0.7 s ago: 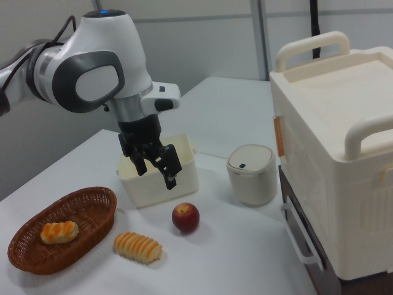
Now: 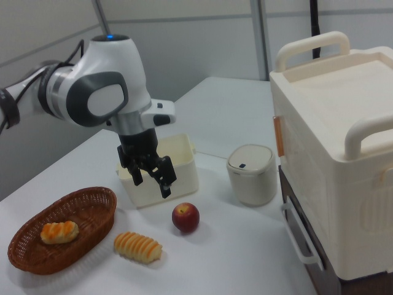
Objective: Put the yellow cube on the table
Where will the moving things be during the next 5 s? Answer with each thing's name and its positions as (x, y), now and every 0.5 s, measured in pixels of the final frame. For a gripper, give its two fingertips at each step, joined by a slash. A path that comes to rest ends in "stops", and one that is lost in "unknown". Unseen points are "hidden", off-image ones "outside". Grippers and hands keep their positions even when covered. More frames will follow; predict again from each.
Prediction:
long ridged bread roll: (138, 247) (138, 247) (138, 247) (138, 248) (139, 248) (139, 244) (140, 238) (141, 233) (150, 246) (155, 252) (155, 252)
gripper: (167, 196)/(141, 185) (157, 216)/(132, 206) (154, 224)/(126, 220) (156, 230)/(126, 239) (153, 239)/(126, 253) (150, 242)/(135, 251) (149, 224)/(133, 231) (151, 220)/(129, 231) (174, 217)/(142, 228) (210, 233)/(173, 237) (228, 253)/(189, 247)

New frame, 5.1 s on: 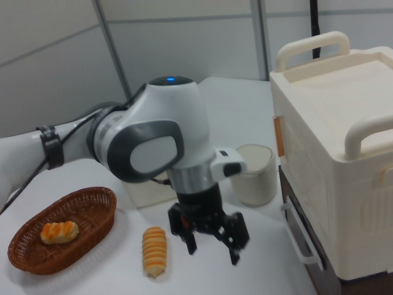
yellow cube: hidden hidden hidden hidden hidden hidden hidden (250, 288) (215, 272) (180, 256) (179, 261)
gripper: (236, 263)/(196, 254) outside/(225, 292) outside outside outside outside outside (259, 280)/(236, 271) (220, 244)/(195, 235) (215, 237)/(188, 226) (184, 206)/(159, 197)

